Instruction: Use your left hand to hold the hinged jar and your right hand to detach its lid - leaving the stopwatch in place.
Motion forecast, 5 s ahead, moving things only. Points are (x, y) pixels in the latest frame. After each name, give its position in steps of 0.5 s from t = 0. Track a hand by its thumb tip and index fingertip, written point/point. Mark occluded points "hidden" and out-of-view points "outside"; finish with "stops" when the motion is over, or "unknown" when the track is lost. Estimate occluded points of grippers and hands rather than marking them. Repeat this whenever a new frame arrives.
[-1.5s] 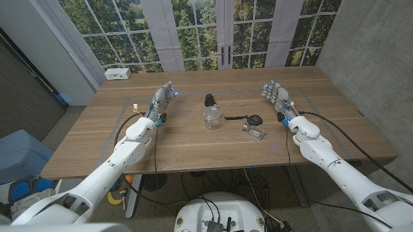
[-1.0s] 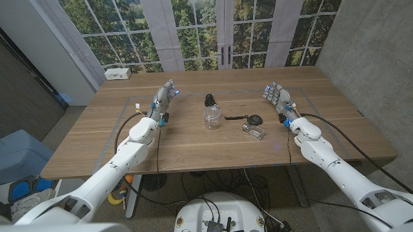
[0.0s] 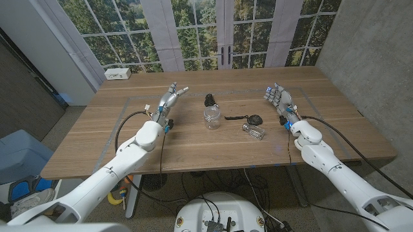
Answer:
left hand: (188, 88)/(176, 82) (192, 92)/(179, 84) (197, 96)/(182, 86) (201, 100)/(185, 88) (205, 103)/(188, 90) (210, 106)/(193, 92) (215, 108)/(197, 94) (216, 112)/(198, 98) (216, 117)/(199, 102) (217, 119)/(200, 104) (217, 121)/(201, 106)

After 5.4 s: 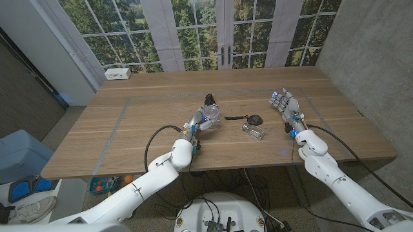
clear hinged jar: (212, 117) (216, 118) (213, 116) (211, 112) (209, 107) (208, 104) (208, 101) (210, 101) (210, 99) (210, 97) (209, 95)
left hand: (217, 121)/(205, 106) (216, 122)/(211, 108) (215, 119)/(213, 107) (214, 115)/(212, 103) (214, 109)/(211, 98) (213, 104)/(210, 95) (213, 101)/(210, 93) (213, 101)/(211, 93) (212, 98)/(211, 91) (211, 95)/(211, 89) (208, 93)/(210, 87)
right hand: (284, 88)/(273, 94) (286, 90)/(276, 95) (287, 90)/(276, 95) (287, 89)/(277, 94) (283, 89)/(277, 92) (277, 94)/(276, 89) (274, 96)/(275, 87) (272, 89)/(274, 84) (268, 85)/(273, 80) (263, 86)/(269, 79) (258, 87)/(264, 80)

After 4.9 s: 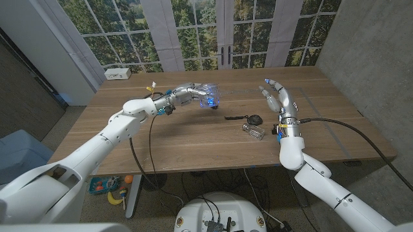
right hand: (259, 86)/(265, 80) (254, 89)/(260, 80) (247, 90)/(253, 81) (241, 92)/(246, 82) (237, 94)/(242, 84) (233, 96)/(239, 85) (232, 97)/(237, 87) (229, 98)/(234, 89) (229, 97)/(233, 90) stops

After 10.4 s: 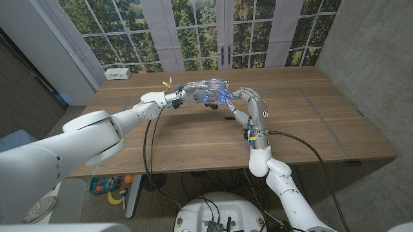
right hand: (226, 99)/(228, 95) (227, 96)/(230, 90) (227, 95)/(230, 89) (227, 93)/(230, 91) (229, 91)/(230, 90) (233, 86)/(234, 85) (237, 81)/(238, 78) (236, 77)/(243, 70) (239, 80)/(253, 67) (251, 81)/(267, 68) (265, 77)/(276, 69)

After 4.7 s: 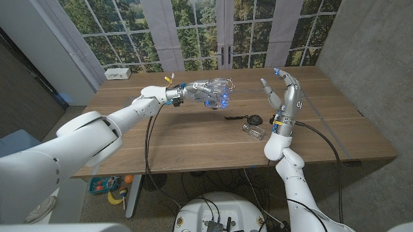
clear hinged jar: (217, 93) (214, 96) (213, 95) (216, 93) (215, 93) (211, 95) (208, 99) (205, 104) (202, 110) (200, 113) (199, 113)
left hand: (211, 91)/(220, 85) (210, 94)/(217, 87) (211, 94)/(214, 87) (216, 93)/(214, 83) (217, 95)/(212, 82) (214, 97)/(210, 84) (209, 101)/(206, 89) (206, 106)/(204, 94) (201, 110)/(201, 100) (198, 113)/(199, 104) (197, 114)/(198, 104)
right hand: (261, 79)/(274, 70) (269, 76)/(278, 69) (275, 71)/(282, 65) (279, 66)/(284, 61) (281, 64)/(284, 63) (276, 68)/(277, 72) (270, 71)/(265, 76) (268, 72)/(260, 78) (266, 72)/(257, 79) (263, 73)/(255, 80) (261, 72)/(254, 79)

